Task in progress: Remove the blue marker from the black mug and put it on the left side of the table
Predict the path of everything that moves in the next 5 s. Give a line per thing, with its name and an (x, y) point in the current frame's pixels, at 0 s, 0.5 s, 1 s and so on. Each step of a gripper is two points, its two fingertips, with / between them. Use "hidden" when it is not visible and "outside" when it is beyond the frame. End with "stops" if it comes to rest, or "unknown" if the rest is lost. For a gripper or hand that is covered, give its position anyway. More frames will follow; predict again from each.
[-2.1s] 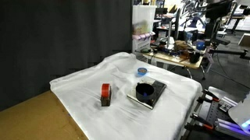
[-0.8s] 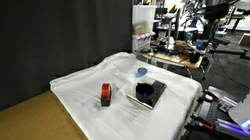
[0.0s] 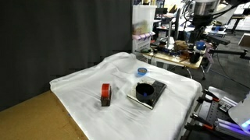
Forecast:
gripper: (197, 40)/(191, 47) (183, 44)/(177, 51) (168, 48)/(162, 54) (168, 48)/(163, 54) (163, 48)/(159, 53) (160, 50)/(156, 56) (162, 54)/(159, 61) (166, 60)/(164, 68) (166, 61)/(164, 68) (166, 61)/(164, 69) (172, 60)/(168, 70)

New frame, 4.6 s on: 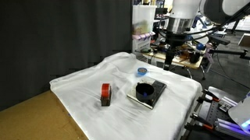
gripper: (168, 61)/(165, 69) (172, 60)/(168, 70) (172, 60)/(168, 70) (169, 59)/(164, 69) (162, 59)/(157, 67) (162, 59)/(157, 67) (159, 60)/(156, 67) (159, 61)/(156, 68) (159, 62)/(156, 70) (161, 67)/(157, 75) (160, 73)/(153, 82)

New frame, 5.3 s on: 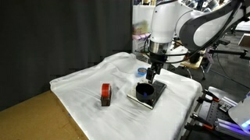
gripper: (157, 74)/(150, 83) (162, 72)/(155, 83) (159, 71)/(151, 82) (161, 71)/(153, 82) (161, 70)/(152, 81) (167, 70)/(157, 82) (164, 72)/(154, 84) (164, 72)/(154, 84) (153, 75)/(143, 85) (145, 80)/(134, 89) (145, 80)/(134, 89)

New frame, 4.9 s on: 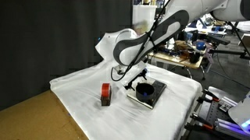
gripper: (145, 80)/(134, 89) (146, 79)/(135, 89) (147, 80)/(137, 90) (149, 81)/(138, 92) (149, 82)/(138, 92) (147, 81)/(137, 90) (147, 82)/(137, 92) (151, 84)/(141, 94) (153, 86)/(143, 97) (153, 86)/(143, 97) (154, 87)/(145, 98)

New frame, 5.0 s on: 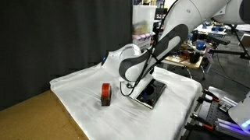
gripper: (154, 87)/(145, 98) (156, 88)/(147, 98) (155, 88)/(146, 99) (155, 88)/(146, 99) (155, 88)/(147, 99) (155, 89)/(146, 99) (154, 89)/(146, 100) (154, 89)/(146, 100) (153, 93)/(148, 99) (151, 95)/(149, 97) (150, 95)/(149, 98)

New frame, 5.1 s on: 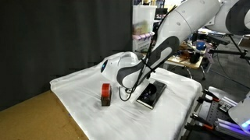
black mug: (147, 92) (147, 91) (146, 90) (146, 90) (145, 88) (144, 87) (143, 86) (143, 85) (142, 84) stops
blue marker: (146, 95) (146, 93) (146, 92) (146, 91) (145, 88) (144, 86) (143, 84) (143, 84) (141, 82) stops
gripper: (150, 95)/(149, 97) (149, 93)/(148, 95) (149, 92)/(147, 94) (149, 92)/(147, 94) (147, 88)/(145, 90) (146, 86)/(144, 88) (145, 84)/(143, 86) (145, 84)/(143, 86) (143, 81)/(142, 83) (142, 81)/(140, 83) (141, 81)/(139, 83)

